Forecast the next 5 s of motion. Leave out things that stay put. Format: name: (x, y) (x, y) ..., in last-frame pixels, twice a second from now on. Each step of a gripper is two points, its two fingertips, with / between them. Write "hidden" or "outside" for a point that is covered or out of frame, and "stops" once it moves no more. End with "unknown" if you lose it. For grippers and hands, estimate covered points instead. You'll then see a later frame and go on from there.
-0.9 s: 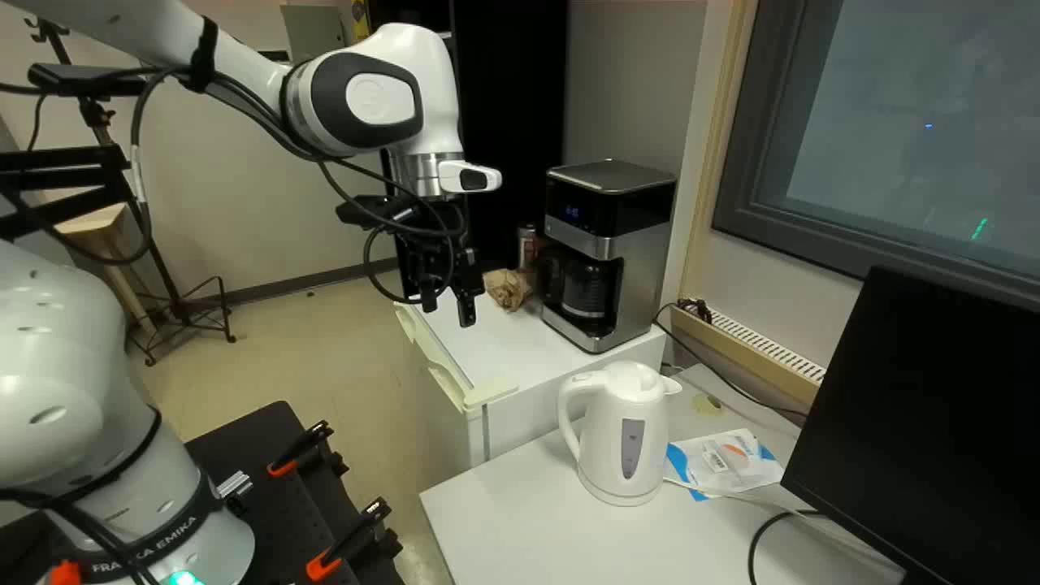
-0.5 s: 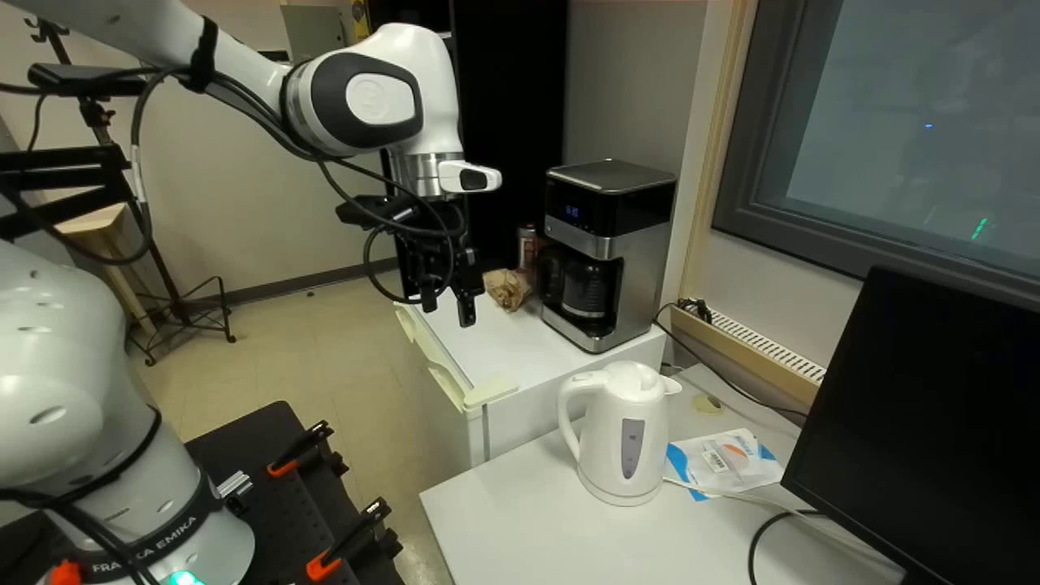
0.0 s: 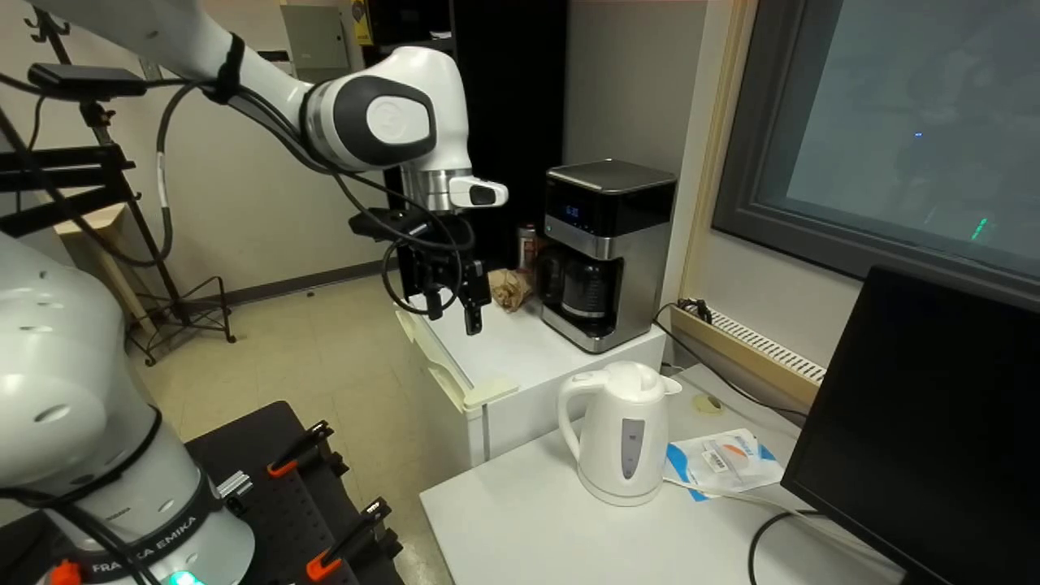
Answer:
gripper: (477, 333)/(441, 320) (506, 355)/(474, 341) (531, 365)/(517, 359) (552, 372)/(551, 371) (580, 376)/(579, 375) (587, 373)/(585, 372) (586, 373)/(585, 372) (583, 374)/(582, 374) (572, 382)/(570, 381) (558, 386)/(557, 386) (532, 356)/(530, 356)

